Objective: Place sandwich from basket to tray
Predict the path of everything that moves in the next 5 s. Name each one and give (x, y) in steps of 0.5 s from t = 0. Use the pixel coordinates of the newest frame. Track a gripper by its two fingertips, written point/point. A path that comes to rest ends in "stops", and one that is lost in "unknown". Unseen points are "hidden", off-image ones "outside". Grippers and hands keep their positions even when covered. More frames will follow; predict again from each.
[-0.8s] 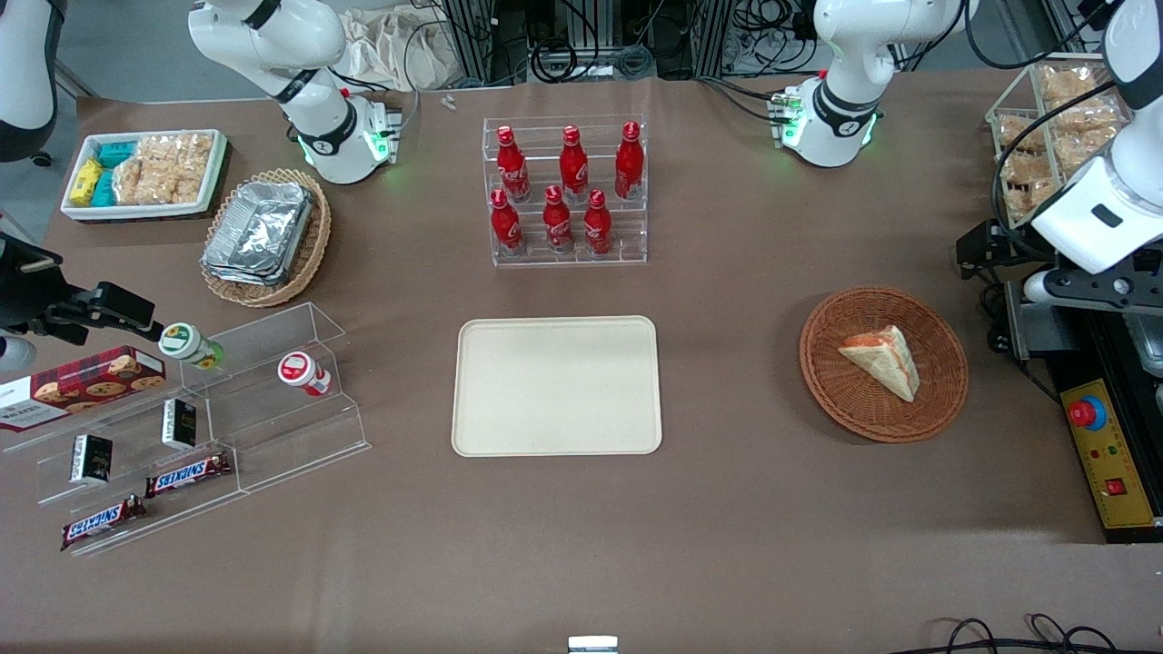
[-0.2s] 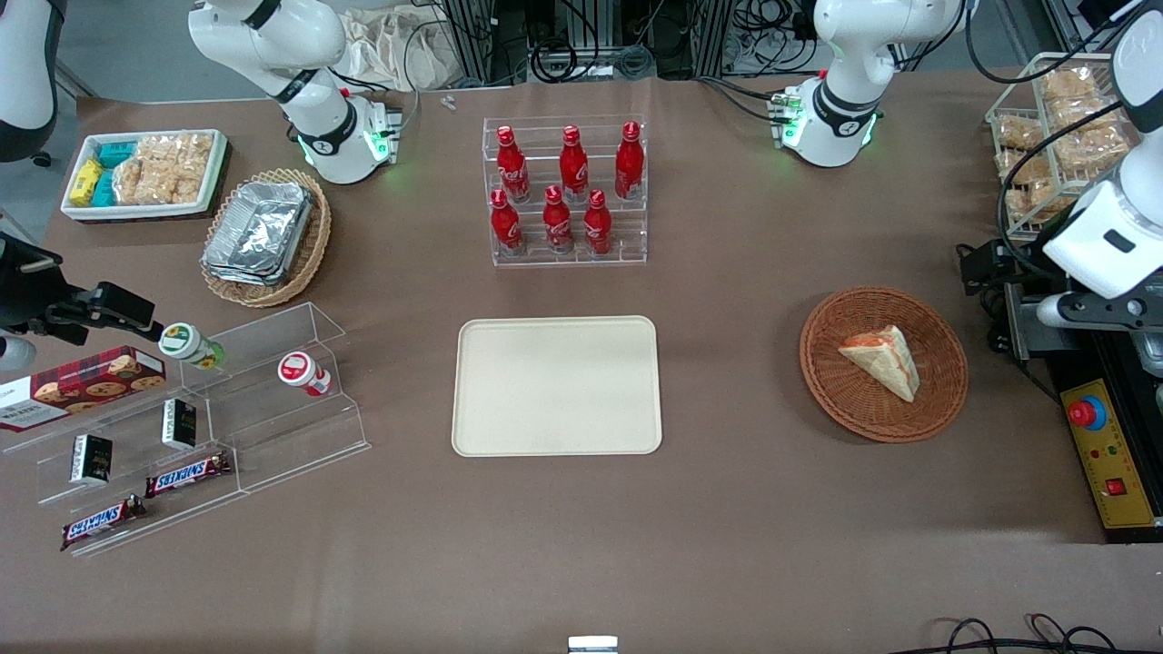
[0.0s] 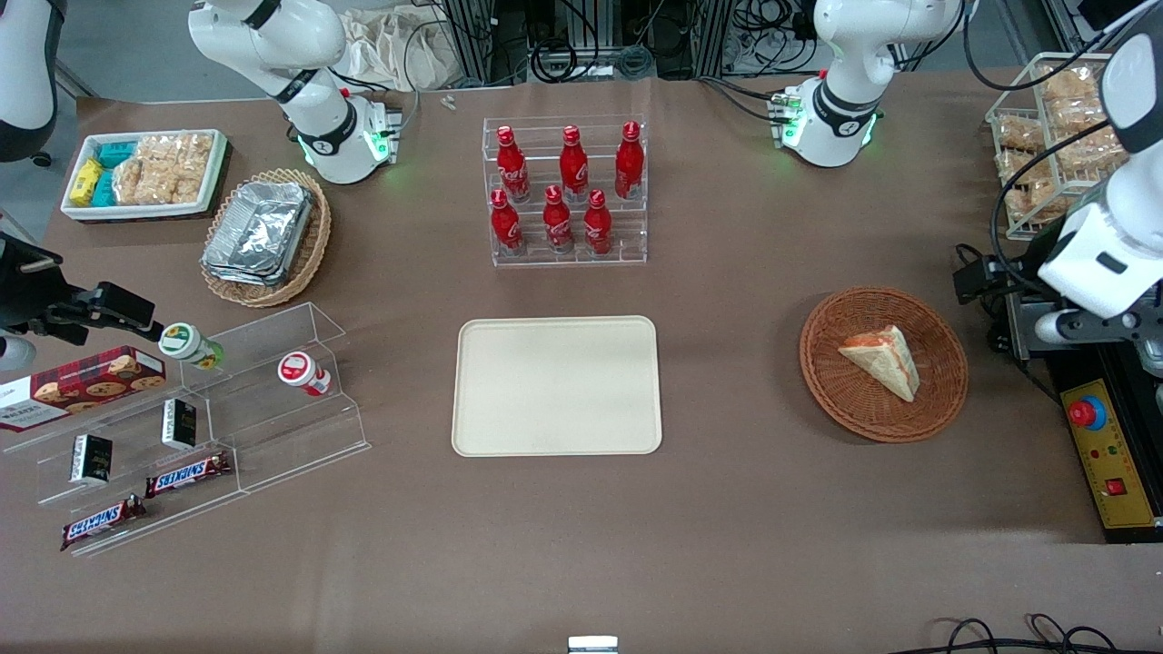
triangular sandwich: (883, 360) (883, 360) (883, 360) (883, 360) (883, 360) (882, 360) (898, 343) (901, 301) (805, 291) (707, 347) (649, 380)
gripper: (961, 298)/(1036, 294) (925, 333)/(982, 307) (891, 358)/(933, 325) (878, 371)/(912, 337) (866, 376)/(896, 346) (875, 370)/(883, 360) (895, 357)/(898, 354) (899, 324)/(899, 324) (787, 302)/(787, 302) (650, 327)/(650, 327) (612, 365)/(612, 365)

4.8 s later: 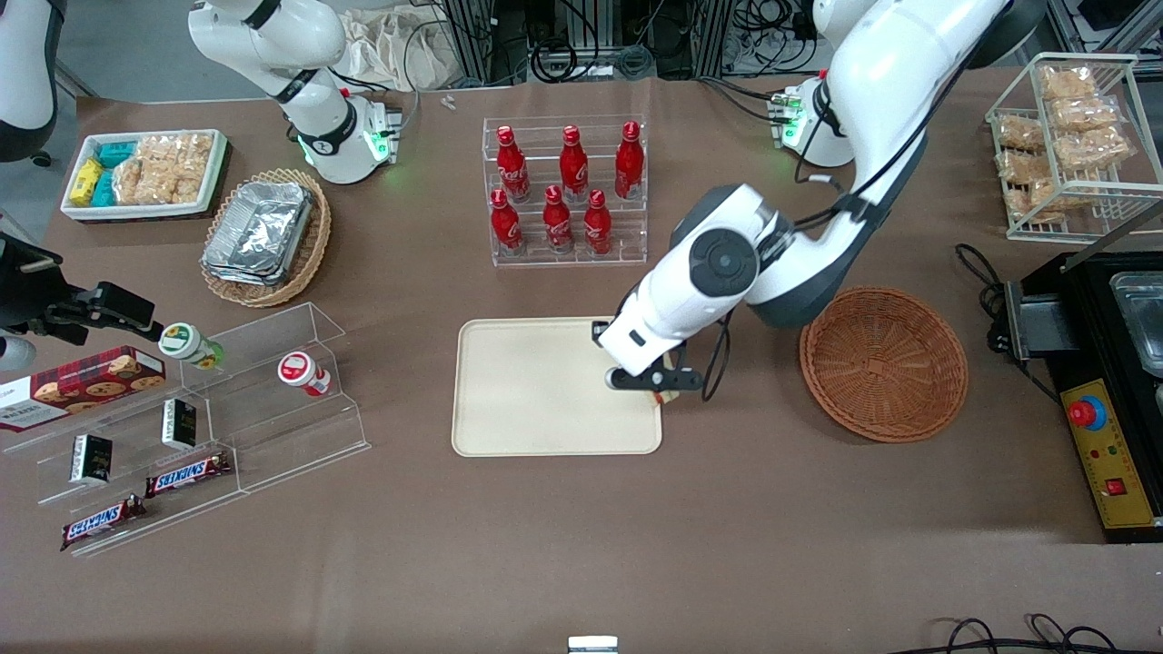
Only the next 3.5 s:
triangular sandwich: (654, 378) (642, 383) (631, 389) (619, 394) stops
gripper: (618, 348)/(618, 348) (603, 377)/(603, 377) (588, 379)/(601, 382) (589, 377)/(639, 388) (642, 384)/(703, 386) (765, 399)/(833, 396) (895, 379)/(969, 379) (941, 356)/(1016, 359)

